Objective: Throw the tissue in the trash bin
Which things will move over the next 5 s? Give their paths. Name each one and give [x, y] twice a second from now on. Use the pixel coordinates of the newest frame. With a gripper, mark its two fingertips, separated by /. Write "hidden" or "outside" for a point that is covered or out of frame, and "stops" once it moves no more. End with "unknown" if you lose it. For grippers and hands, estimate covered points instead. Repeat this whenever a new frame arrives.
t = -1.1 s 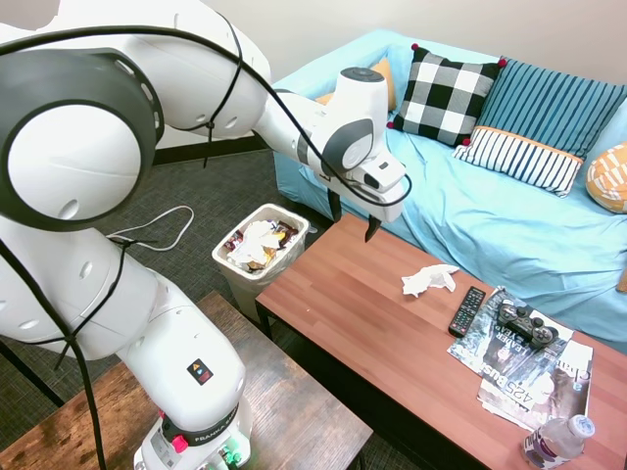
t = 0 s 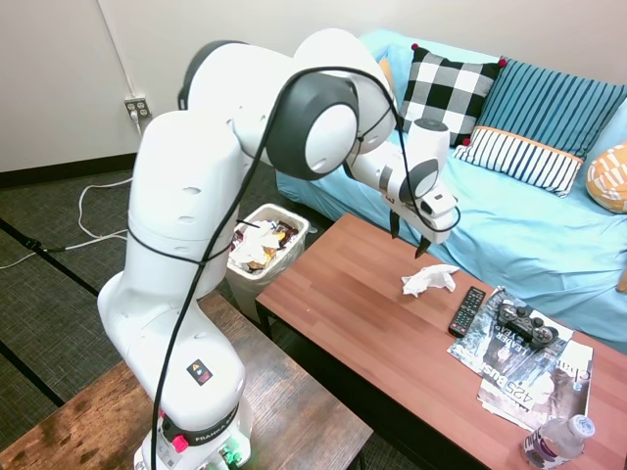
crumpled white tissue: [429, 280] [429, 280] [429, 280] [429, 280] [429, 280] [431, 282] [431, 282] [396, 228] [320, 205] [299, 219] [277, 233]
robot gripper: [395, 238]/[415, 258] [400, 252]/[420, 272] [405, 264]/[425, 284] [410, 267]/[428, 288] [418, 272]/[433, 290] [424, 274]/[432, 287] [426, 277]/[428, 283] [390, 223]/[392, 229] [315, 204]/[317, 208] [293, 214]/[297, 216] [271, 224]/[277, 225]

